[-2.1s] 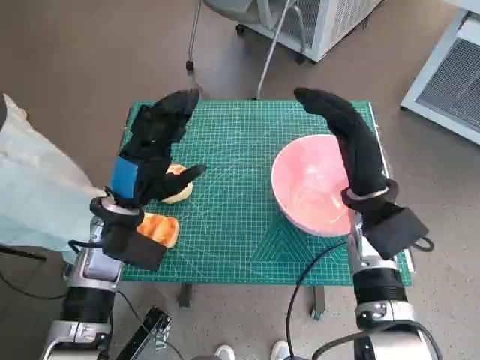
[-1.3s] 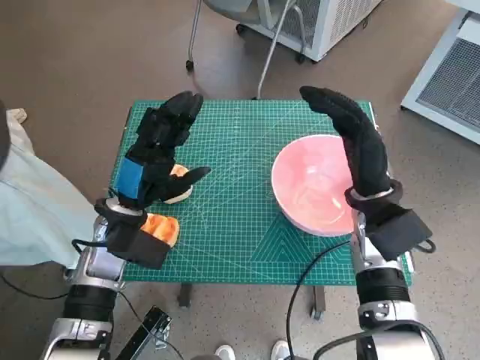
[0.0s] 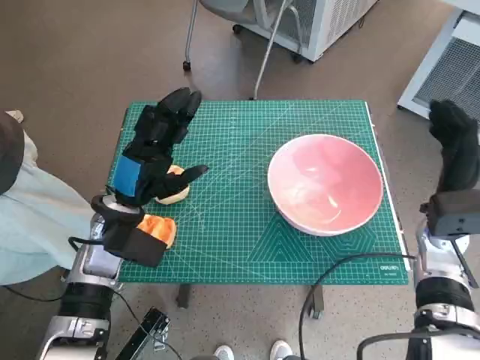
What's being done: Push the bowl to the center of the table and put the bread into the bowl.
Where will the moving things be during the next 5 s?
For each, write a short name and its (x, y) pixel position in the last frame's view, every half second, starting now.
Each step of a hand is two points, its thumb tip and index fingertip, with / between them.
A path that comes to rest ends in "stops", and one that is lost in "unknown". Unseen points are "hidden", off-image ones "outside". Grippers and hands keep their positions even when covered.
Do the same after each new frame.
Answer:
pink bowl: (328, 185) (328, 185) (328, 185) (307, 184) (275, 184) (253, 186) (247, 187) stops
left robot hand: (206, 167)/(199, 93) (205, 166)/(197, 91) (200, 165)/(190, 89) (191, 168)/(178, 91) (182, 172)/(165, 94) (176, 175)/(155, 97) (169, 177)/(149, 99) (160, 179)/(144, 100) (152, 181)/(138, 102) (140, 207)/(146, 134) (128, 240)/(156, 174)
right robot hand: (473, 124)/(438, 103) (446, 143)/(414, 132) (420, 153)/(391, 147) (397, 146)/(367, 140) (370, 132)/(338, 127) (346, 123)/(314, 121) (325, 119)/(295, 115) (303, 116)/(277, 107) (280, 112)/(259, 98) (276, 112)/(256, 96) (276, 112)/(256, 96)

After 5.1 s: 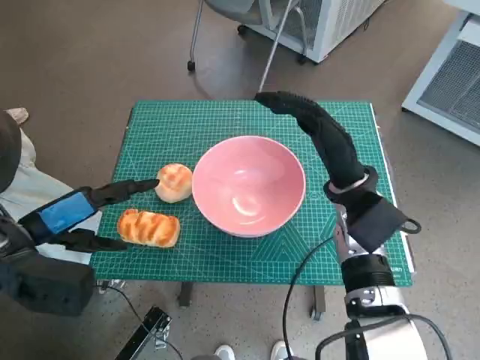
long ridged bread loaf: (147, 229) (147, 229) (147, 229) (148, 229) (149, 229) (156, 220) (175, 181) (207, 164) (241, 168) (234, 187) (229, 188)
left robot hand: (126, 246)/(158, 182) (127, 248)/(159, 189) (129, 250)/(160, 196) (134, 246)/(163, 205) (139, 242)/(167, 214) (142, 234)/(175, 203) (161, 196)/(198, 164) (192, 176)/(231, 149) (223, 175)/(263, 157) (216, 196)/(254, 177) (211, 182)/(257, 151)
right robot hand: (276, 112)/(257, 96) (278, 112)/(260, 96) (280, 112)/(263, 96) (284, 112)/(267, 96) (288, 112)/(271, 95) (293, 111)/(277, 94) (296, 111)/(281, 94) (301, 112)/(286, 96) (308, 114)/(293, 98) (316, 118)/(301, 102) (318, 115)/(305, 97)

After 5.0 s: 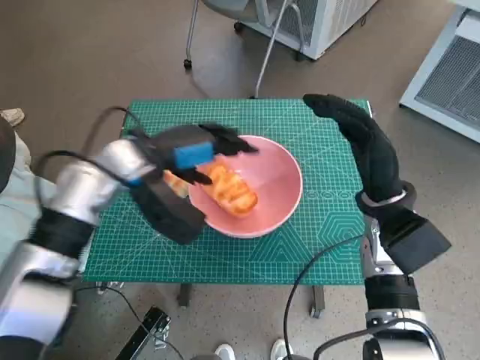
long ridged bread loaf: (229, 188) (233, 191) (236, 194) stops
round bread bun: (173, 183) (173, 183) (173, 183) (173, 183) (173, 183) (173, 183) (173, 183) (173, 184) (171, 188) (163, 188) (158, 149)
left robot hand: (211, 182)/(257, 151) (170, 177)/(214, 132) (128, 173)/(171, 113) (132, 182)/(170, 129) (139, 190)/(174, 143) (154, 195)/(186, 153) (167, 197)/(197, 158) (173, 199)/(198, 163) (172, 202)/(193, 175) (161, 198)/(185, 184) (151, 160)/(182, 144)
right robot hand: (318, 115)/(305, 97) (318, 114)/(304, 96) (317, 112)/(304, 95) (316, 113)/(303, 96) (317, 112)/(304, 95) (321, 111)/(307, 94) (322, 113)/(308, 96) (325, 114)/(311, 97) stops

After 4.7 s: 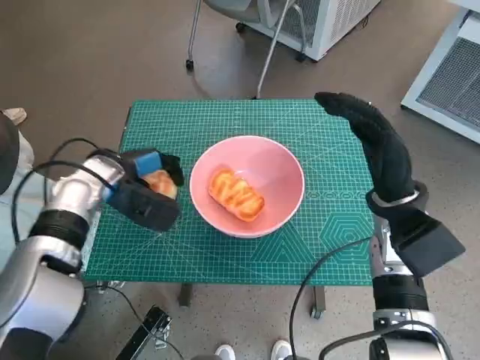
round bread bun: (158, 187) (157, 124) (191, 92) (215, 124) (238, 156) (253, 176) (258, 178) stops
left robot hand: (156, 196)/(181, 184) (147, 137)/(182, 117) (197, 115)/(219, 85) (218, 145)/(242, 119) (239, 176)/(265, 153) (251, 196)/(283, 166) (247, 183)/(286, 133) (227, 171)/(259, 107) (219, 169)/(236, 98) (211, 166)/(212, 89) (205, 165)/(197, 84)
right robot hand: (329, 112)/(316, 96) (325, 115)/(311, 97) (325, 115)/(311, 97) (326, 113)/(313, 96) (328, 111)/(315, 94) (332, 110)/(319, 92) (335, 106)/(322, 89) (334, 98)/(319, 80) (331, 94)/(316, 75) (328, 90)/(313, 70) (326, 88)/(311, 67)

